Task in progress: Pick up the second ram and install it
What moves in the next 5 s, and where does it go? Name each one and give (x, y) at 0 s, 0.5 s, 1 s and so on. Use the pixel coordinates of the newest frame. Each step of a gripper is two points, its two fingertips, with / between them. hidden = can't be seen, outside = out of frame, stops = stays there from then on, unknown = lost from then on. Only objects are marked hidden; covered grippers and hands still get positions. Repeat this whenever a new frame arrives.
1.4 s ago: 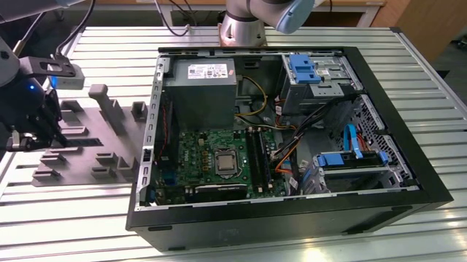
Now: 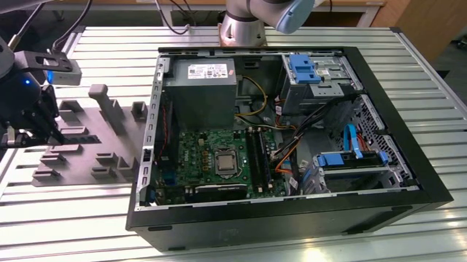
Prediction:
RAM stick: (63, 140) (62, 139) (61, 138) (60, 137) (59, 136) (57, 134) (56, 133) (56, 133) (55, 132) stops
gripper: (62, 145)/(62, 147) (61, 144)/(60, 146) (60, 143)/(59, 145) (59, 142)/(58, 144) (58, 141)/(58, 143) (57, 140)/(57, 142) (56, 139)/(55, 141) (55, 138)/(54, 140) (54, 137)/(53, 139) stops

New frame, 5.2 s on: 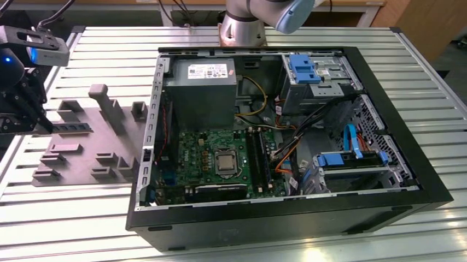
RAM stick: (52, 129) (51, 128) (50, 127) (49, 126) (48, 124) (47, 123) (45, 121) (43, 119) (42, 118) (40, 117) (38, 114)
gripper: (51, 134)/(51, 136) (50, 133)/(49, 135) (49, 132)/(48, 134) (48, 131)/(47, 133) (47, 130)/(46, 132) (46, 129)/(45, 131) (44, 128)/(43, 130) (43, 126)/(42, 128) (41, 125)/(41, 127) (40, 123)/(39, 125) (38, 121)/(37, 123)

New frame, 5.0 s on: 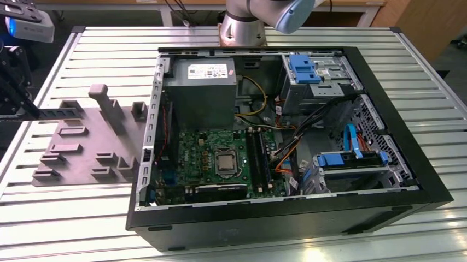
RAM stick: (38, 114) (36, 112) (34, 110) (32, 107) (29, 105) (27, 103) (24, 100) (21, 98) (19, 94) (16, 91) (12, 87)
gripper: (38, 121)/(37, 123) (35, 119)/(34, 121) (33, 117)/(32, 119) (31, 115)/(30, 117) (29, 113)/(28, 115) (27, 111)/(26, 113) (24, 108)/(23, 110) (22, 106)/(21, 108) (19, 103)/(18, 105) (16, 100)/(14, 102) (12, 96)/(10, 98)

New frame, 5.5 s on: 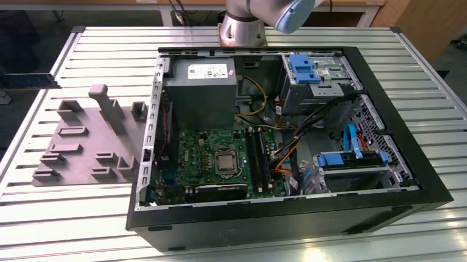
RAM stick: (8, 82) (8, 82) (9, 82) (10, 82) (11, 82) (12, 82) (13, 81) (14, 81) stops

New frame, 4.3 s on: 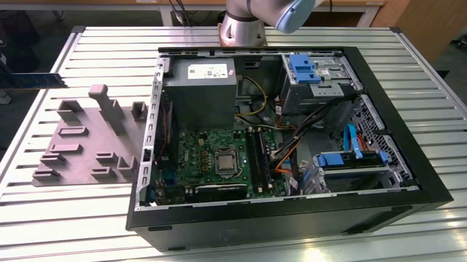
RAM stick: (16, 81) (17, 81) (18, 81) (19, 81) (20, 81) (21, 81) (23, 81) (24, 81) stops
gripper: (15, 91)/(14, 94) (16, 91)/(15, 93) (17, 91)/(16, 93) (18, 91)/(17, 93) (20, 91)/(18, 93) (21, 91)/(20, 93) (22, 91)/(21, 93) (23, 91)/(22, 93) stops

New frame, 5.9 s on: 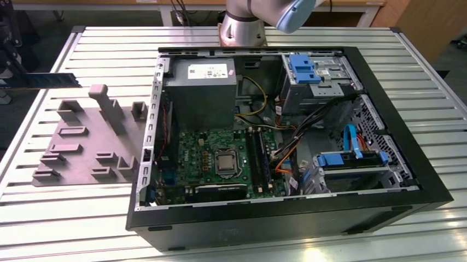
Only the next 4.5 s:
RAM stick: (29, 81) (31, 81) (32, 81) (33, 81) (34, 81) (36, 81) (37, 81) stops
gripper: (29, 91)/(28, 93) (30, 91)/(29, 93) (31, 91)/(30, 93) (32, 91)/(31, 93) (34, 91)/(32, 93) (35, 91)/(34, 93) (36, 91)/(35, 93) stops

